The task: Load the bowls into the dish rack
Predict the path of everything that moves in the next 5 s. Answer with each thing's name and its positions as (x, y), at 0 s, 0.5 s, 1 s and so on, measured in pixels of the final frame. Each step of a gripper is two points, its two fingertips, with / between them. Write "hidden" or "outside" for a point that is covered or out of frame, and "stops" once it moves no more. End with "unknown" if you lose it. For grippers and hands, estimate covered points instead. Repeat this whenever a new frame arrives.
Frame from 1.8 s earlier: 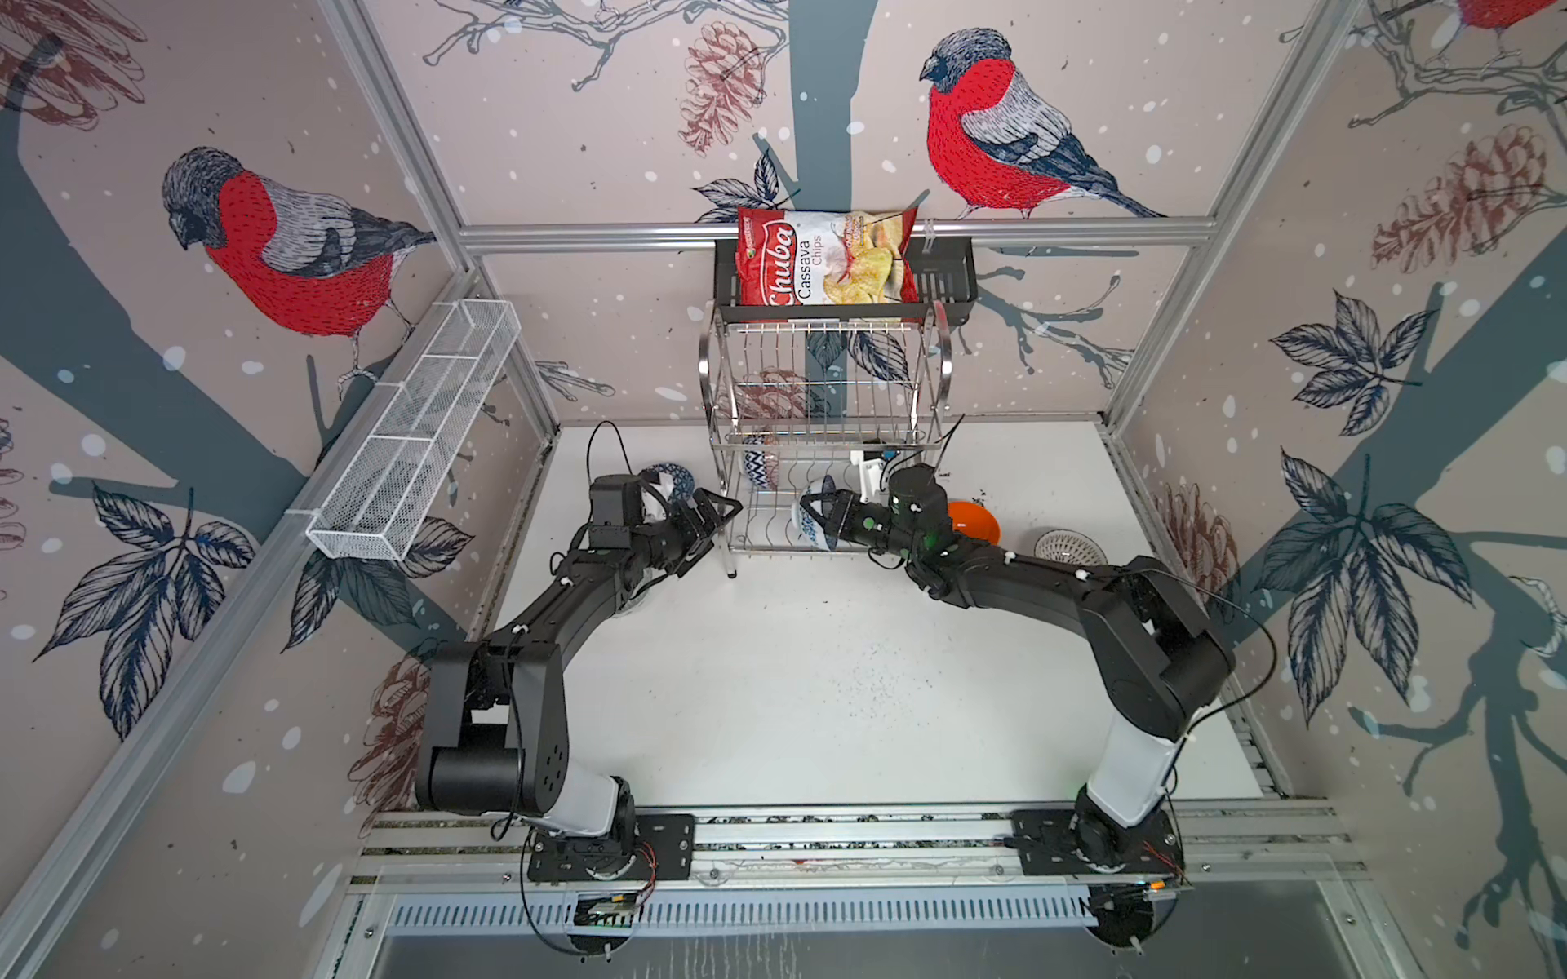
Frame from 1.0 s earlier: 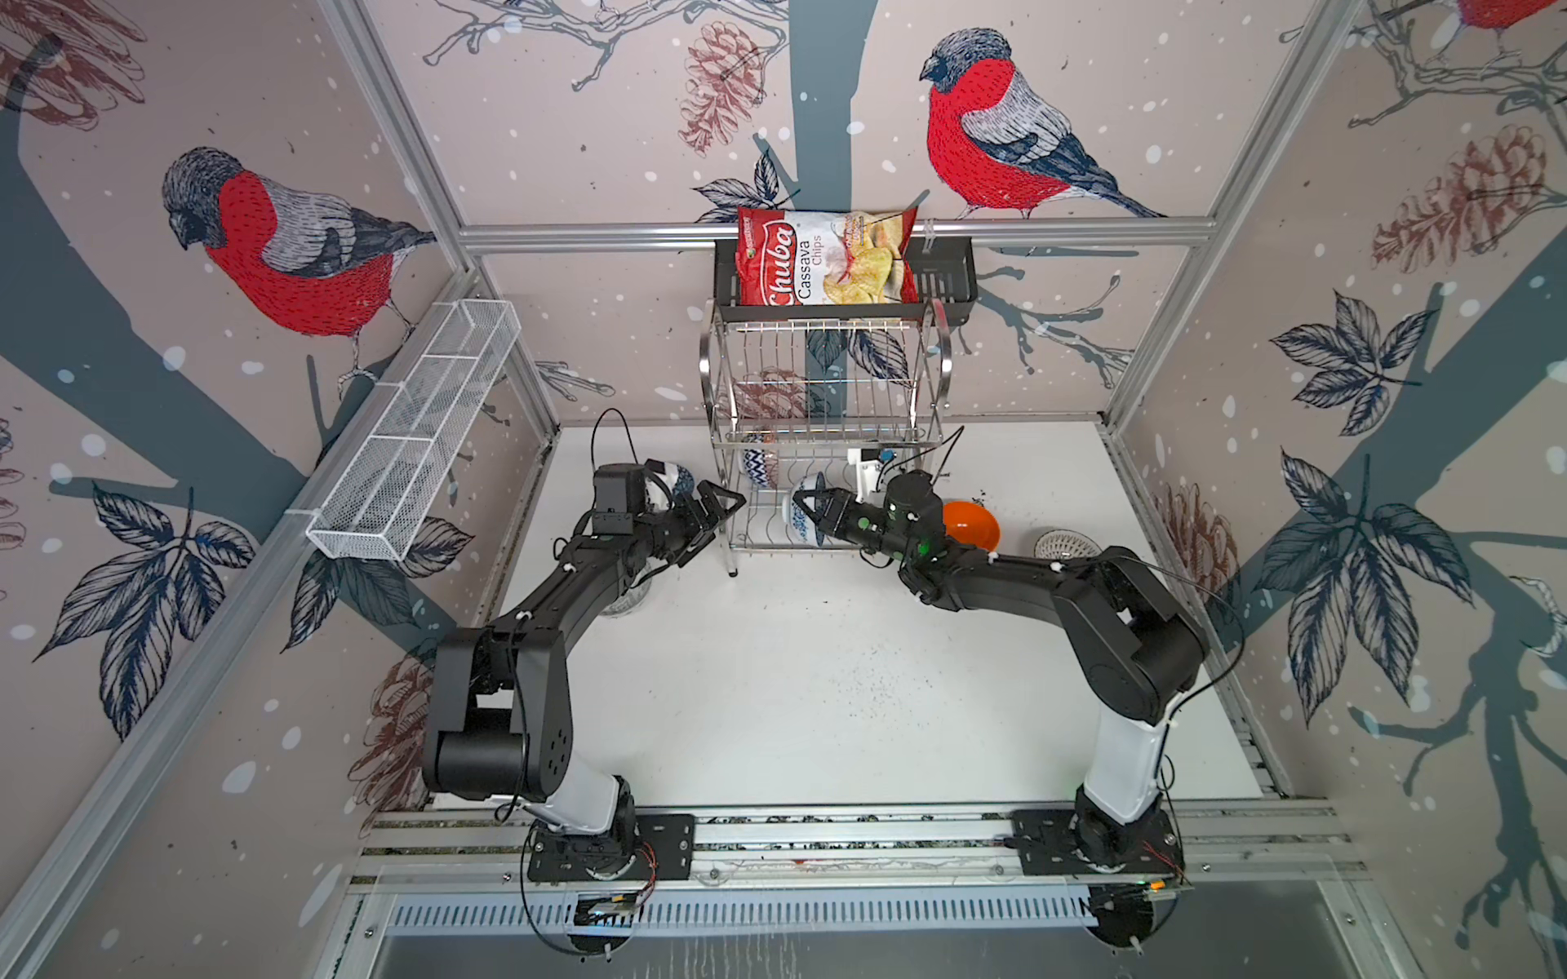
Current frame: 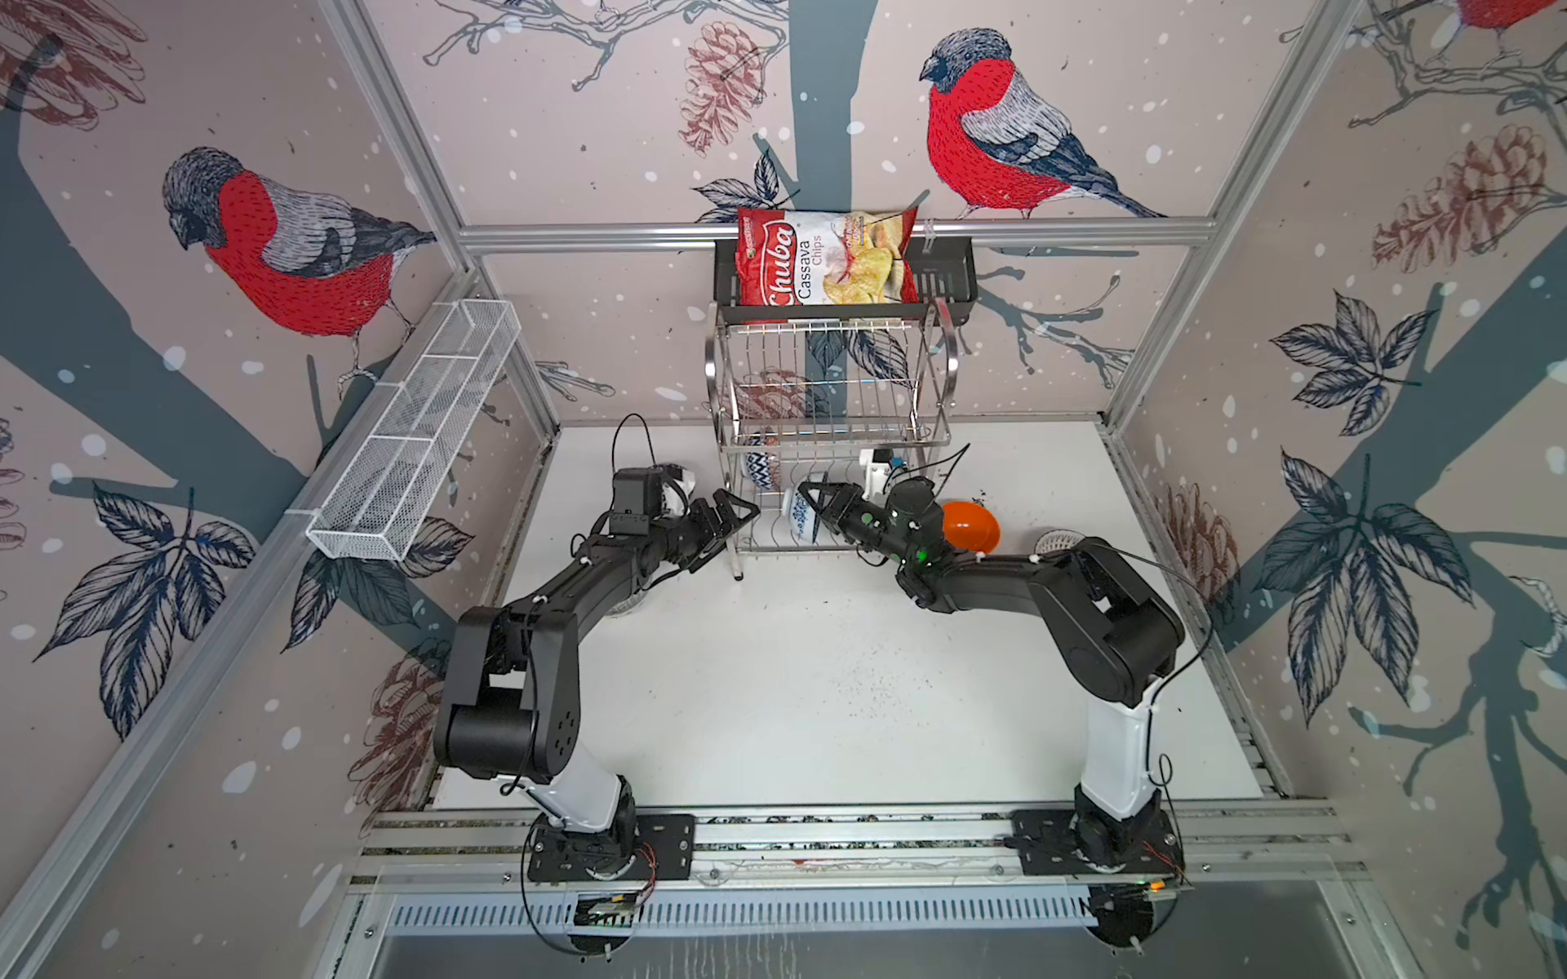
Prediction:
white bowl with blue floral pattern: (803, 509) (805, 493) (804, 482) (799, 474) stops
robot's right gripper: (800, 486)/(801, 488) (803, 469)/(804, 471) (803, 457)/(803, 459) (799, 450)/(800, 452) stops

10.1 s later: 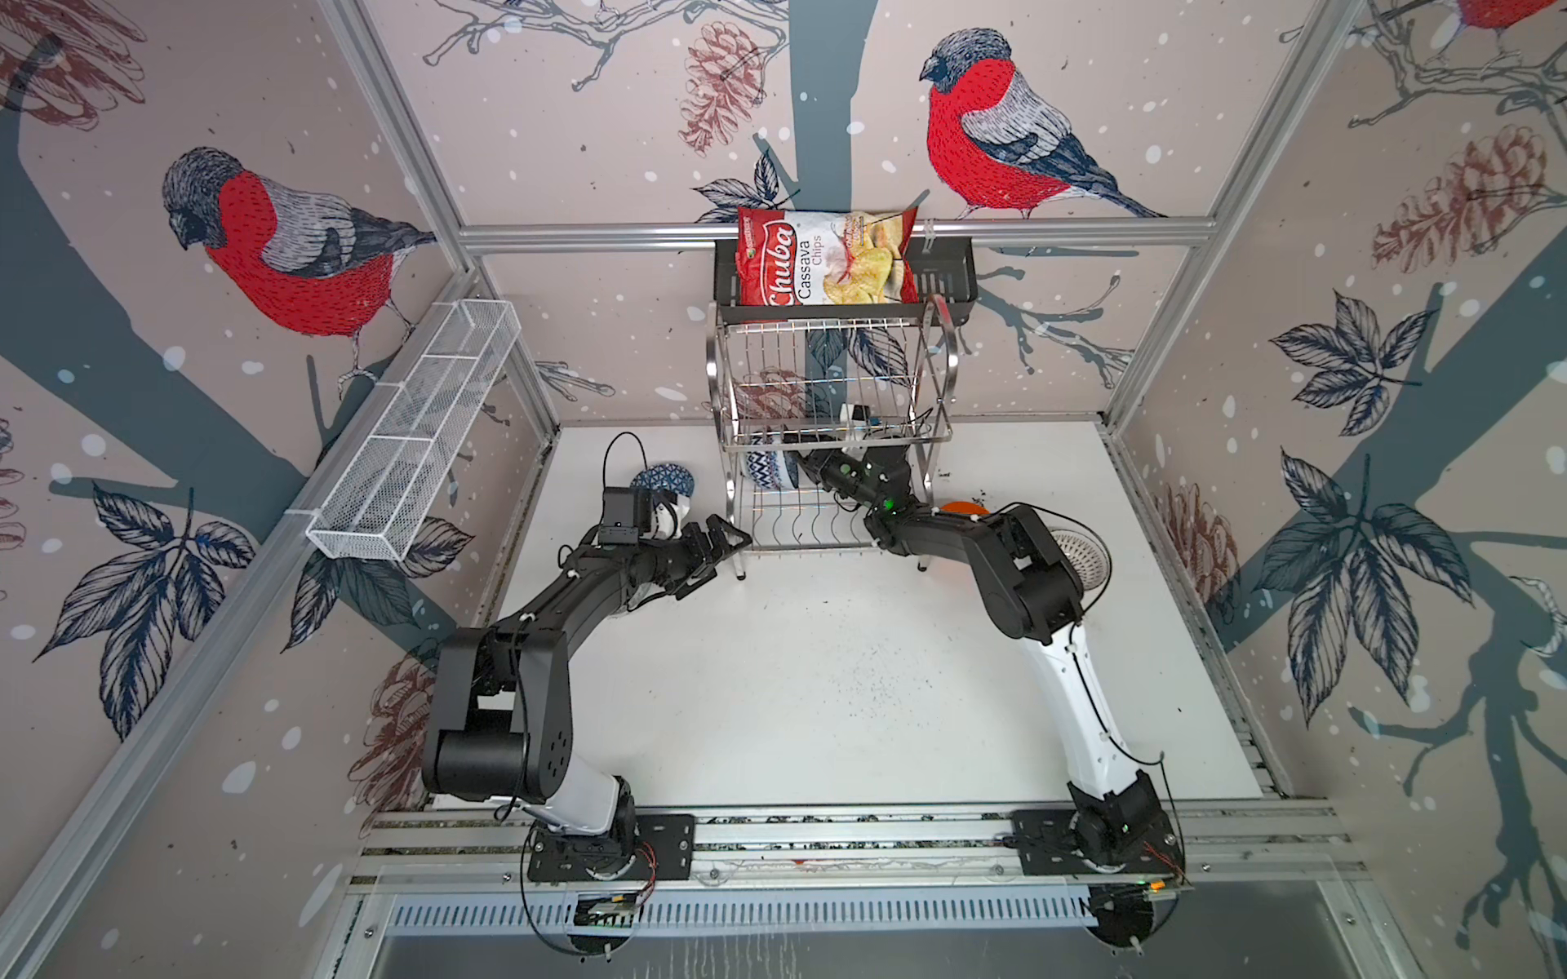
orange bowl: (967, 526) (967, 526) (967, 526) (967, 526) (967, 526) (967, 526) (967, 526) (967, 527) (970, 534) (962, 567) (918, 604)
robot's left gripper: (717, 570)/(749, 540) (715, 570)/(748, 540) (711, 581)/(745, 550) (708, 587)/(741, 556) (723, 583)/(763, 558) (777, 596)/(823, 577) (819, 589)/(867, 574) (824, 591)/(872, 576) (826, 584)/(875, 570) (825, 584)/(874, 570) (780, 583)/(826, 562)
robot's right gripper: (783, 437)/(786, 442) (791, 453)/(794, 461) (806, 466)/(810, 475) (814, 484)/(817, 494) (846, 489)/(855, 504) (908, 511)/(943, 539) (975, 518)/(1013, 555) (975, 524)/(995, 544) (984, 555)/(993, 564) (998, 586)/(1000, 588) (939, 619)/(942, 620)

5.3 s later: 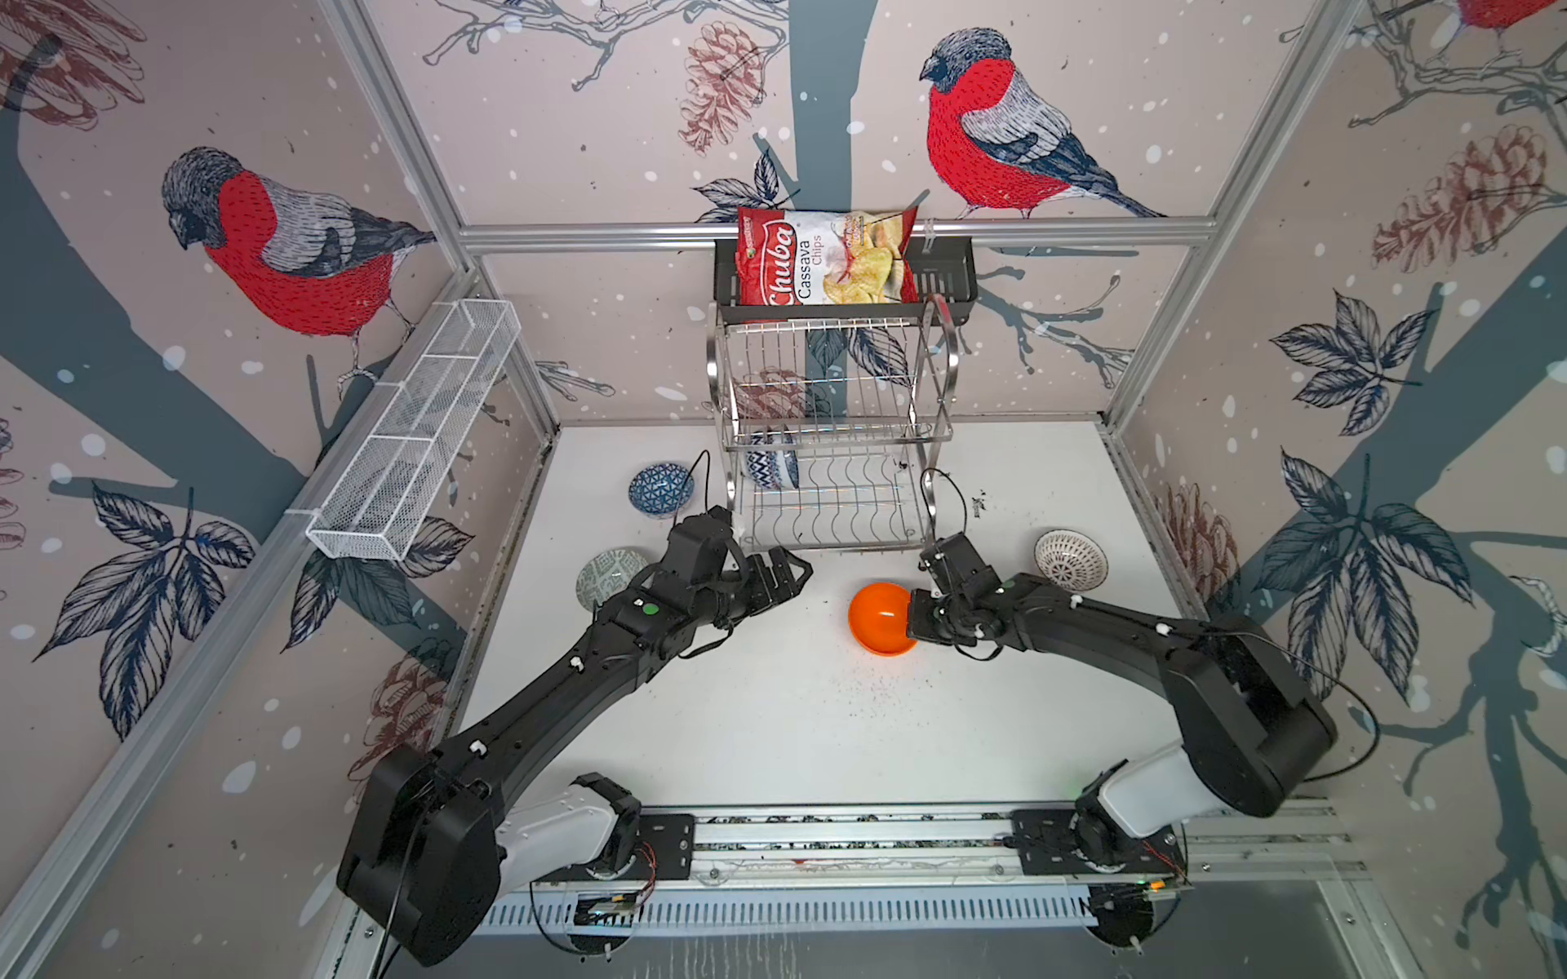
orange bowl: (884, 617) (885, 615) (886, 614) (886, 614) (886, 614) (888, 617) (874, 618) (851, 593) (848, 545) (843, 516) (827, 498)
robot's left gripper: (764, 593)/(810, 569) (742, 581)/(784, 555) (734, 581)/(774, 553) (737, 571)/(777, 545) (735, 565)/(775, 540) (736, 578)/(775, 554) (736, 584)/(775, 560) (736, 573)/(775, 549) (737, 558)/(775, 535) (746, 547)/(781, 523) (751, 536)/(784, 511)
robot's right gripper: (912, 623)/(916, 624) (895, 594)/(923, 599) (844, 598)/(896, 600) (826, 595)/(885, 600) (823, 602)/(877, 610) (834, 626)/(854, 627) (848, 615)/(852, 615) (808, 579)/(812, 580) (819, 530)/(822, 530) (826, 504)/(829, 504) (817, 485)/(819, 486)

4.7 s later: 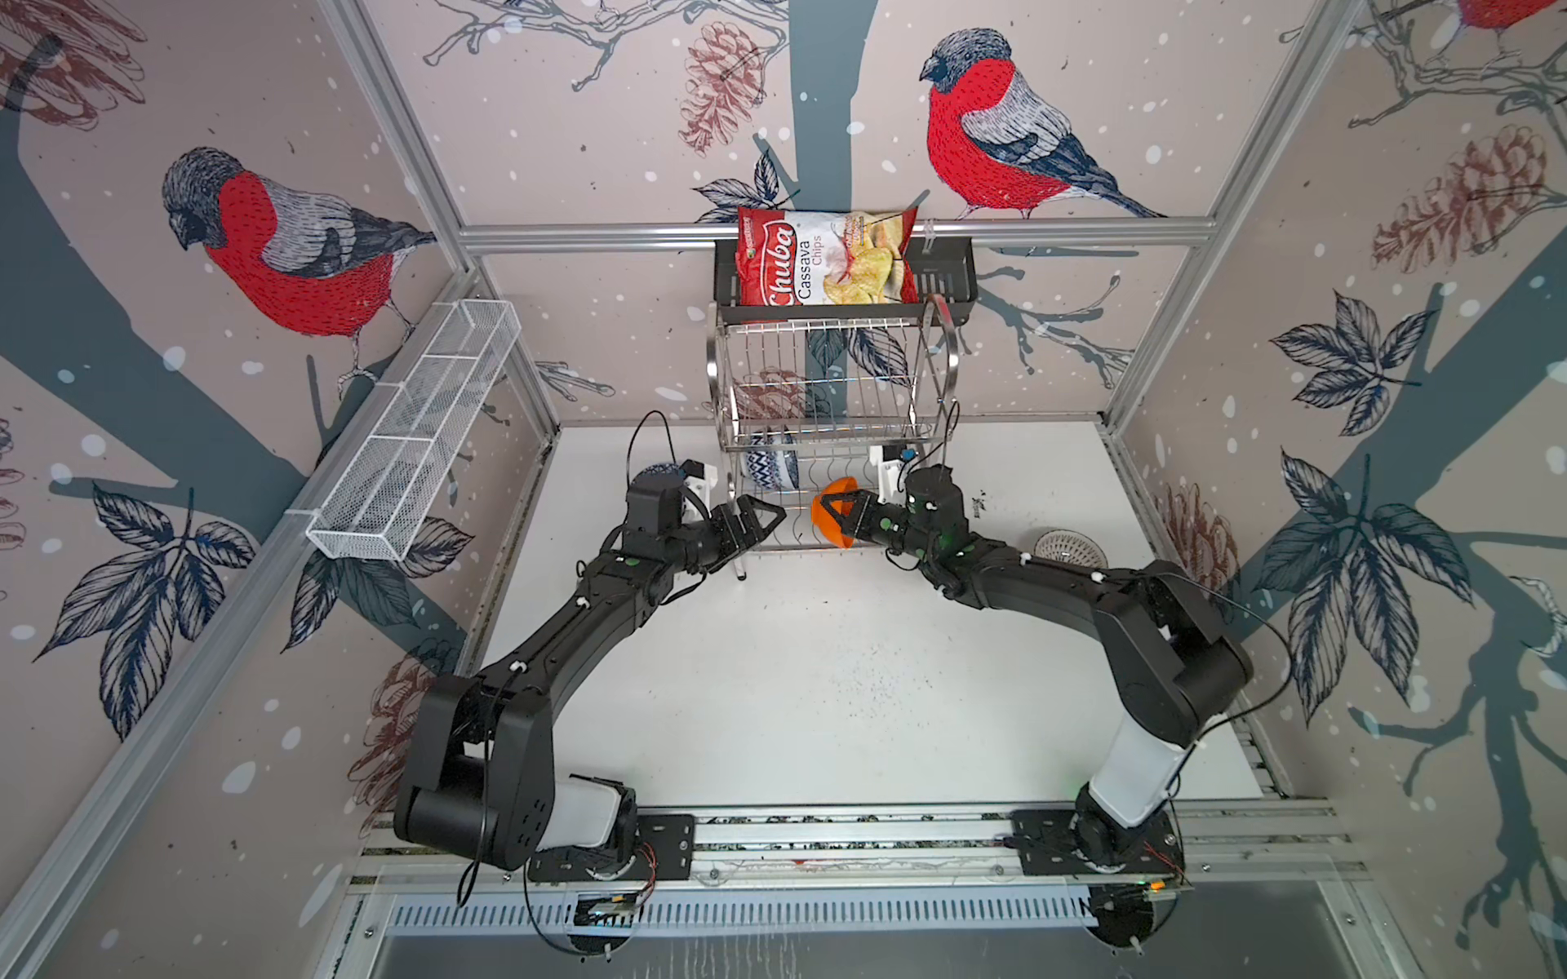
orange bowl: (837, 512) (821, 491) (808, 479) (811, 475) (813, 473) (818, 476) (815, 467) (810, 462) stops
robot's right gripper: (823, 500)/(825, 501) (813, 478)/(814, 479) (804, 461)/(805, 463) (807, 454)/(808, 455) (811, 453)/(812, 455) (821, 465)/(822, 466) (817, 451)/(817, 452) (814, 444)/(814, 445) (808, 442)/(809, 444) stops

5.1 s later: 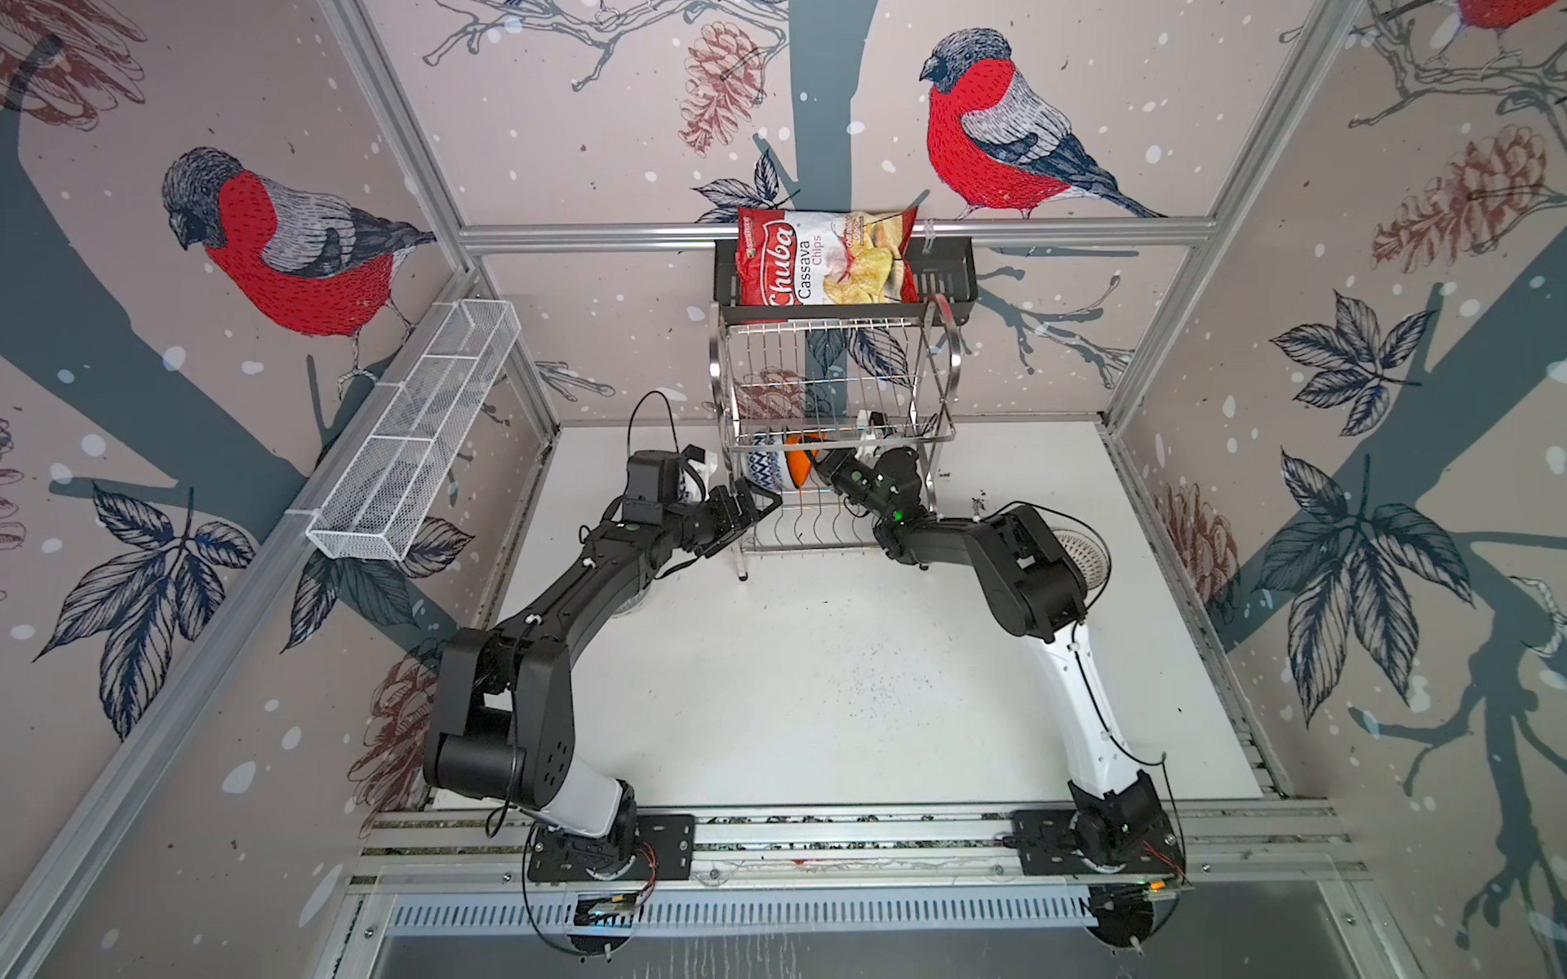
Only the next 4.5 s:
robot's left gripper: (745, 525)/(779, 499) (747, 524)/(780, 499) (746, 524)/(780, 498) (746, 523)/(780, 498) (744, 522)/(778, 496) (741, 526)/(776, 501) (739, 537)/(774, 512) (736, 547)/(771, 522) (733, 554)/(768, 530) (732, 561)/(766, 536)
robot's right gripper: (802, 440)/(802, 441) (799, 443)/(801, 445) (798, 447)/(801, 451) (800, 444)/(805, 449) (806, 443)/(812, 450) (810, 456)/(816, 464) (806, 471)/(813, 480) (804, 487)/(812, 496) (808, 496)/(817, 506) (822, 513)/(837, 525)

